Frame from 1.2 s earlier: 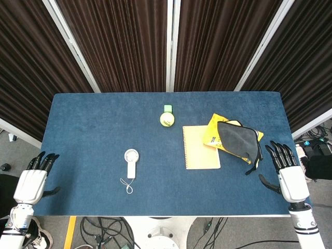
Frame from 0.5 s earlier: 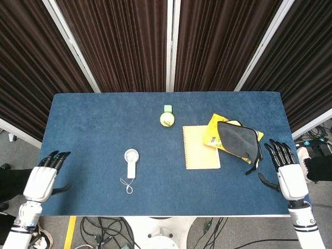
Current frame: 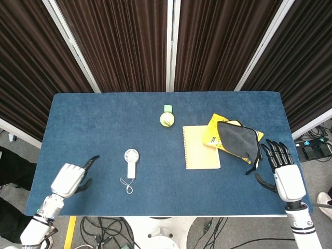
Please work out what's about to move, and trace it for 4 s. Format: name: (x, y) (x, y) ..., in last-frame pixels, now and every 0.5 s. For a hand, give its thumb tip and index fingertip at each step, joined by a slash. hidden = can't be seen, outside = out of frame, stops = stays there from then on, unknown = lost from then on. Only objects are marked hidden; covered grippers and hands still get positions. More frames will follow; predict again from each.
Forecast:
left robot hand: (91, 179)/(99, 156) (116, 186)/(127, 169) (122, 186)/(134, 169) (120, 182)/(129, 165) (120, 180)/(131, 163) (120, 181)/(131, 164) (119, 177)/(129, 160) (94, 175)/(99, 152) (65, 179)/(65, 150)
right robot hand: (256, 173)/(261, 144) (255, 172)/(260, 143) (256, 171)/(261, 142) (257, 171)/(263, 142) (258, 171)/(264, 141) (259, 171)/(264, 141) (259, 171)/(264, 142) (261, 171)/(268, 141) (262, 171)/(271, 141)

